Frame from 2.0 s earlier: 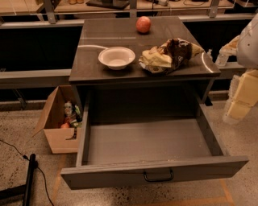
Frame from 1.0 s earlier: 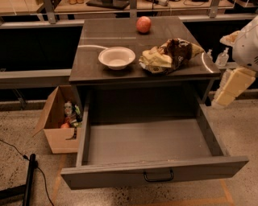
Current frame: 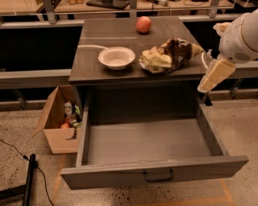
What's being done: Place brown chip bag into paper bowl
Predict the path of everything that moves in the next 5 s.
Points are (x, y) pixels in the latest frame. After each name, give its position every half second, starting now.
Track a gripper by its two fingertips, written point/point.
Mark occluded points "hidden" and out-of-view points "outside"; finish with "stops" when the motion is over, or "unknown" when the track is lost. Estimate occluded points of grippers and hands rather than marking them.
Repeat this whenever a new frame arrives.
brown chip bag: (170, 56) (170, 56) (170, 56) (169, 56) (166, 55) (162, 52) (160, 50) (160, 52) (161, 55) (157, 67) (155, 73)
white robot gripper with yellow fingers: (201, 89)/(215, 27) (193, 86)/(209, 26) (180, 82)/(198, 26) (168, 81)/(186, 31) (157, 75)/(174, 36) (155, 66)/(164, 45) (154, 60)/(160, 50) (157, 61)/(163, 52) (160, 62)/(166, 53) (157, 77)/(162, 67) (154, 83)/(159, 73)

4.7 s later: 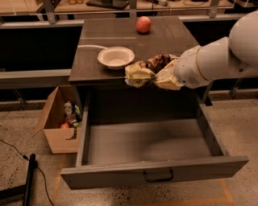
brown chip bag: (155, 72) (154, 73) (152, 78) (149, 85) (147, 90) (145, 95) (144, 99) (144, 108) (143, 120) (143, 128) (143, 129)
white robot gripper with yellow fingers: (155, 82)/(160, 72) (154, 83)/(158, 74) (151, 89)/(156, 79) (147, 97)/(152, 87) (146, 104)/(150, 95) (144, 109)/(148, 101) (141, 114)/(145, 105) (141, 123)/(145, 114) (140, 127)/(145, 118) (140, 131)/(145, 122) (140, 134)/(145, 125)

